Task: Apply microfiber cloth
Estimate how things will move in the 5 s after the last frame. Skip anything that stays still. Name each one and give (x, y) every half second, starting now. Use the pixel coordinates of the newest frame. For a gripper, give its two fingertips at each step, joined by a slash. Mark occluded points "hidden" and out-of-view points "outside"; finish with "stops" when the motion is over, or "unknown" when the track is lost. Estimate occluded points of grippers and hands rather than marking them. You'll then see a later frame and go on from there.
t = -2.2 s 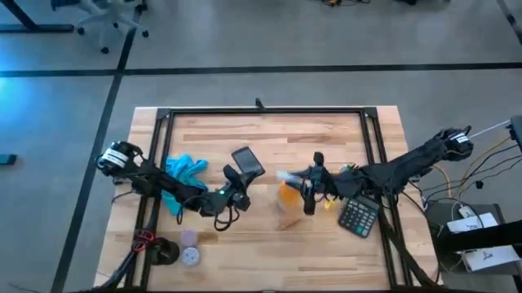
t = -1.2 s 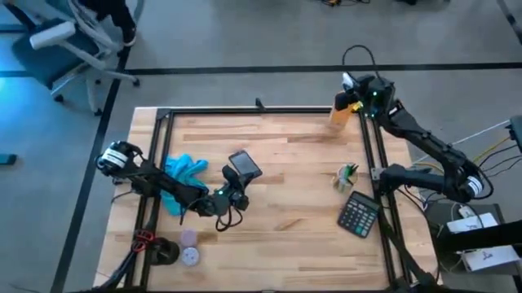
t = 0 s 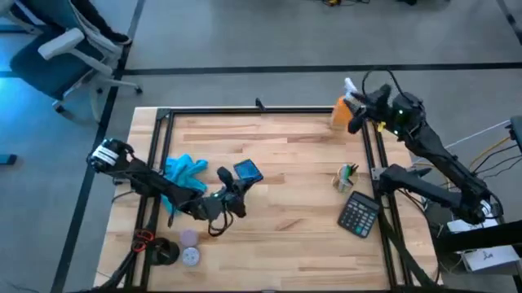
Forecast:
black smartphone: (248, 172) (251, 169) (251, 168) (251, 168) (251, 167) (252, 161) (252, 156) (250, 152) (244, 153) (248, 154) (253, 160)
blue microfiber cloth: (183, 183) (183, 183) (183, 183) (183, 183) (183, 183) (183, 183) (183, 183) (183, 183) (183, 184) (191, 185) (214, 184)
left gripper: (253, 177)/(255, 179) (266, 164)/(266, 166) (263, 162)/(263, 164) (260, 160)/(260, 163) (258, 158)/(258, 161) (241, 158)/(239, 165) (223, 159)/(219, 169) (205, 162)/(200, 176) (188, 174)/(187, 189) (194, 177)/(195, 182) (218, 172)/(218, 176)
right gripper: (352, 93)/(343, 100) (313, 136)/(313, 146) (292, 142)/(293, 152) (271, 147)/(273, 157) (250, 153)/(254, 163) (249, 150)/(252, 158) (248, 147)/(250, 152) (246, 146)/(247, 149) (241, 148)/(241, 151) (245, 148)/(245, 151) (248, 153)/(249, 156)

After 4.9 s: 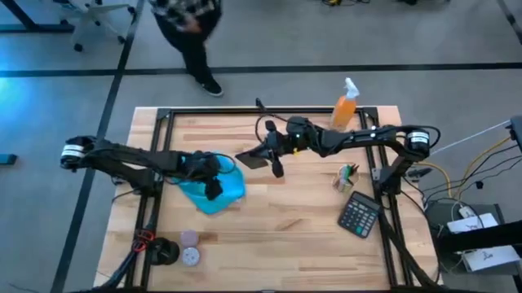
black smartphone: (252, 160) (257, 160) (263, 160) (262, 161) (253, 163) (248, 165) (258, 165) (267, 166) (271, 166) (262, 165) (262, 168)
blue microfiber cloth: (212, 185) (221, 182) (230, 179) (237, 177) (239, 177) (242, 177) (250, 176) (259, 176) stops
left gripper: (216, 172)/(216, 176) (227, 171)/(227, 175) (239, 170)/(239, 173) (247, 171)/(247, 174) (250, 174)/(250, 178) (254, 178)/(254, 181) (264, 178)/(264, 181) (274, 178)/(274, 181) (267, 177)/(268, 187) (243, 177)/(245, 191) (231, 176)/(234, 188)
right gripper: (247, 153)/(248, 156) (253, 154)/(253, 157) (258, 154)/(259, 158) (258, 156)/(258, 159) (250, 160)/(250, 163) (245, 163)/(245, 166) (257, 164)/(257, 167) (269, 164)/(269, 167) (273, 163)/(273, 166) (263, 163)/(263, 166) (257, 168)/(259, 171)

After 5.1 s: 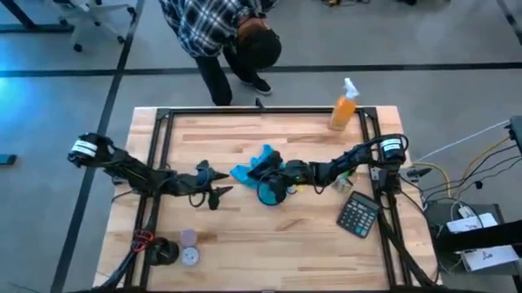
left gripper: (229, 176)/(233, 187) (242, 173)/(246, 186) (259, 175)/(261, 187) (263, 177)/(264, 183) (261, 177)/(263, 181) (249, 179)/(252, 191) (254, 178)/(257, 187) (256, 177)/(257, 180) (256, 177)/(257, 180) (255, 175)/(256, 178) (250, 173)/(251, 176)
right gripper: (257, 169)/(259, 173) (260, 177)/(262, 181) (265, 175)/(265, 185) (262, 174)/(263, 187) (255, 167)/(256, 177) (251, 171)/(252, 175) (254, 170)/(255, 174) (259, 168)/(259, 173) (259, 168)/(260, 173) (263, 171)/(264, 175) (268, 179)/(268, 182)

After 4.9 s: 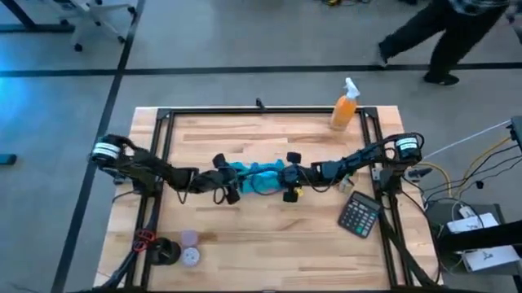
right gripper: (270, 177)/(270, 180) (260, 181)/(260, 184) (250, 176)/(250, 179) (251, 173)/(251, 176) (265, 175)/(264, 178) (272, 186)/(271, 189) (264, 186)/(263, 189) (255, 180)/(255, 184) (259, 178)/(258, 181) (265, 174)/(264, 177) (260, 175)/(259, 178)

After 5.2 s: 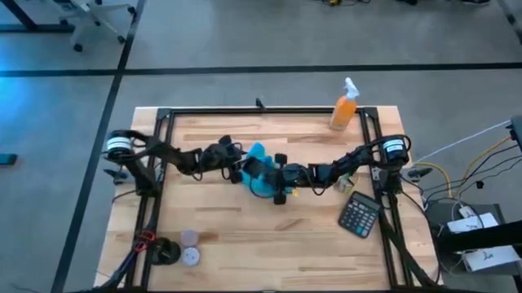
black smartphone: (259, 170) (262, 171) (262, 172) (261, 172) (261, 174) (261, 179) (263, 180) (264, 181) (264, 183) (264, 186) (266, 195)
blue microfiber cloth: (260, 172) (260, 175) (263, 177) (265, 177) (267, 178) (268, 180) (269, 183) stops
left gripper: (254, 164)/(254, 167) (256, 168)/(256, 172) (256, 170)/(256, 174) (251, 177)/(251, 189) (249, 177)/(250, 186) (257, 174)/(258, 180) (260, 176)/(261, 182) (262, 177)/(262, 183) (261, 177)/(261, 183) (259, 175)/(260, 184) (257, 174)/(258, 184)
right gripper: (257, 176)/(257, 179) (263, 184)/(264, 195) (272, 176)/(272, 190) (269, 171)/(272, 185) (264, 169)/(273, 179) (263, 171)/(270, 180) (262, 178)/(268, 186) (262, 182)/(267, 189) (262, 183)/(267, 189) (263, 182)/(268, 189) (266, 186)/(273, 191)

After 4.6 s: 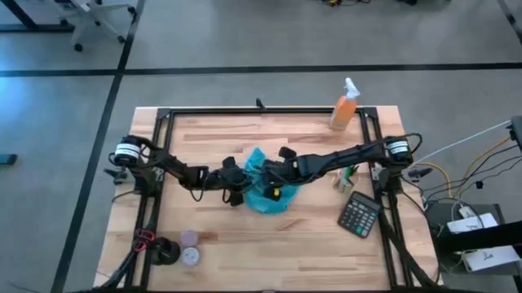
black smartphone: (264, 187) (267, 196) (268, 198) (269, 197) (269, 198) (270, 198) (268, 197) stops
blue microfiber cloth: (269, 184) (267, 185) (267, 185) (267, 185) (267, 185) (268, 185) (266, 186) (265, 190) (263, 194) stops
left gripper: (259, 173)/(260, 185) (257, 175)/(258, 184) (255, 175)/(255, 187) (254, 175)/(254, 190) (254, 180)/(255, 195) (255, 185)/(256, 198) (252, 187)/(253, 198) (250, 188)/(250, 196) (247, 189)/(247, 199) (244, 191)/(244, 205) (250, 196)/(249, 206)
right gripper: (264, 181)/(269, 188) (267, 187)/(274, 191) (267, 185)/(276, 189) (263, 188)/(274, 193) (261, 193)/(272, 197) (265, 184)/(275, 188) (266, 179)/(272, 182) (262, 192)/(267, 194) (259, 199)/(264, 202) (259, 199)/(264, 201) (271, 199)/(276, 201)

